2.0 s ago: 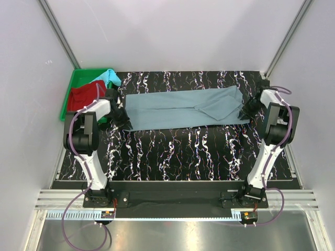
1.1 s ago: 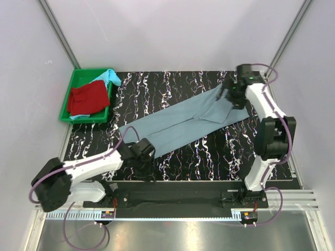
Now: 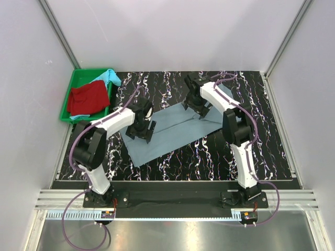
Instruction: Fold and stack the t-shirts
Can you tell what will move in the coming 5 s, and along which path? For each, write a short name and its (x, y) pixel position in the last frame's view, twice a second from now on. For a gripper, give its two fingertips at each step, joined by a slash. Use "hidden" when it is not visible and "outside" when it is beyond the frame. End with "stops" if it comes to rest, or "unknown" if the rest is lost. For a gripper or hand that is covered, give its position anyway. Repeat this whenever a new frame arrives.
grey-blue t-shirt: (184, 123) (184, 123) (184, 125) (186, 129) stops
robot's left gripper: (135, 139)/(148, 142) (138, 144)/(150, 146) (151, 154)/(163, 154) (187, 174)/(198, 172) (192, 173)/(203, 171) (182, 169)/(194, 168) (157, 144)/(168, 140) (149, 152)/(160, 148) (152, 167)/(160, 164) (158, 178)/(164, 175) (160, 180)/(168, 176)
robot's right gripper: (187, 110)/(200, 118) (187, 113)/(200, 120) (184, 110)/(198, 113) (179, 111)/(194, 111) (174, 110)/(188, 109) (174, 104)/(190, 104) (181, 123)/(197, 123) (178, 127)/(193, 127) (191, 132)/(209, 133) (209, 175)/(215, 177) (208, 175)/(215, 178)

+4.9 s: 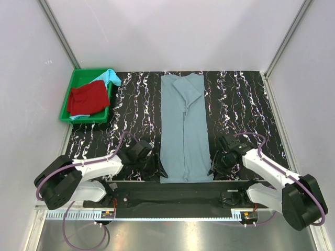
grey-blue t-shirt: (185, 130) (185, 130) (185, 130) (185, 130) (185, 130) (185, 129) (185, 123) (184, 114) (184, 110) stops
robot's left gripper: (160, 180)/(167, 176) (160, 180)/(168, 176) (154, 186)/(163, 182) (156, 180)/(165, 176) (160, 177)/(166, 174) (162, 177)/(162, 177) (168, 165)/(168, 165) (164, 133)/(164, 133) (163, 117)/(163, 117) (164, 114)/(164, 114) (163, 112)/(163, 112)
robot's right gripper: (208, 174)/(215, 178) (209, 176)/(215, 179) (210, 176)/(213, 178) (209, 176)/(213, 178) (209, 176)/(213, 178) (211, 176)/(211, 176) (206, 161)/(206, 161) (205, 132)/(205, 132) (206, 116)/(206, 116) (208, 111)/(208, 111) (207, 109)/(207, 109)

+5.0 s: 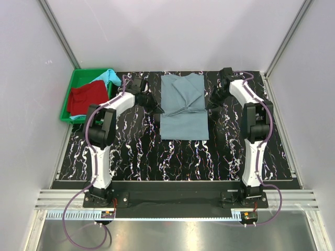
robot's left gripper: (163, 112)/(163, 112) (160, 104)/(164, 102) (167, 120)/(170, 119) (165, 135)/(168, 134) (165, 135)/(169, 134) (163, 136)/(166, 134) (161, 139)/(165, 137) (166, 121)/(168, 119) (164, 115)/(167, 113) (165, 109)/(167, 106) (163, 111)/(165, 109)
robot's right gripper: (207, 109)/(207, 109) (207, 98)/(211, 101) (202, 116)/(204, 117) (196, 129)/(196, 130) (203, 130)/(203, 131) (177, 135)/(177, 135) (196, 132)/(198, 134) (193, 113)/(193, 113) (204, 105)/(204, 106) (203, 102)/(203, 103) (199, 110)/(200, 111)

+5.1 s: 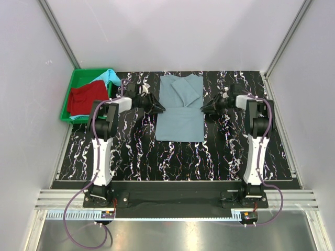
grey-blue t-shirt: (181, 109) (181, 109) (181, 109) (181, 109) (181, 109) (181, 110) (181, 111) (180, 124) (183, 135) (185, 140) (183, 132)
robot's left gripper: (162, 112)/(165, 109) (152, 118)/(156, 115) (152, 148)/(157, 141) (154, 146)/(157, 139) (156, 142)/(158, 136) (157, 139)/(158, 136) (157, 137)/(157, 137) (158, 153)/(158, 153) (158, 165)/(158, 165) (164, 161)/(164, 161) (157, 132)/(157, 132)
robot's right gripper: (201, 109)/(202, 111) (212, 110)/(216, 115) (201, 143)/(206, 151) (203, 141)/(206, 147) (201, 138)/(204, 144) (201, 137)/(203, 141) (202, 140)/(202, 140) (206, 148)/(206, 148) (210, 161)/(210, 161) (213, 163)/(213, 163) (209, 141)/(209, 141)

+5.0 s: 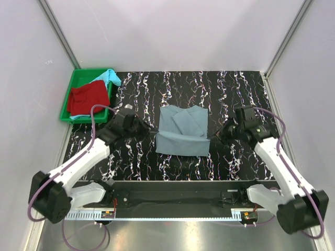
grey-blue t-shirt: (183, 131) (183, 126) (182, 120) (182, 115) (182, 111) (182, 111) (177, 116) (167, 126) (166, 131) stops
robot's left gripper: (157, 131)/(157, 131) (160, 108)/(160, 108) (162, 99)/(162, 99) (163, 95)/(163, 95) (160, 90)/(162, 87) (152, 92)/(155, 89) (151, 121)/(155, 118) (151, 124)/(155, 122) (171, 128)/(178, 126) (171, 124)/(176, 122) (165, 136)/(166, 136)
robot's right gripper: (209, 139)/(209, 139) (208, 115)/(208, 115) (207, 107)/(207, 107) (206, 101)/(206, 101) (205, 94)/(207, 98) (211, 96)/(215, 102) (197, 114)/(200, 118) (175, 143)/(179, 146) (196, 130)/(204, 138) (190, 132)/(195, 137) (181, 134)/(183, 137)

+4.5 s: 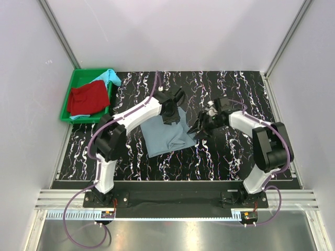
robot's left gripper: (171, 124)/(176, 123) (166, 138)/(166, 138) (176, 144)/(176, 144) (183, 145)/(185, 145) (162, 126)/(168, 124) (168, 124)/(176, 122) (174, 128)/(181, 128) (174, 130)/(180, 131) (177, 130)/(177, 130) (175, 125)/(175, 125) (176, 125)/(176, 125)
robot's right gripper: (188, 133)/(193, 138) (181, 133)/(184, 136) (190, 134)/(192, 137) (189, 135)/(193, 139) (181, 139)/(185, 142) (178, 146)/(183, 150) (197, 136)/(198, 138) (196, 135)/(197, 137) (191, 136)/(192, 137) (182, 131)/(182, 131) (178, 131)/(178, 131)

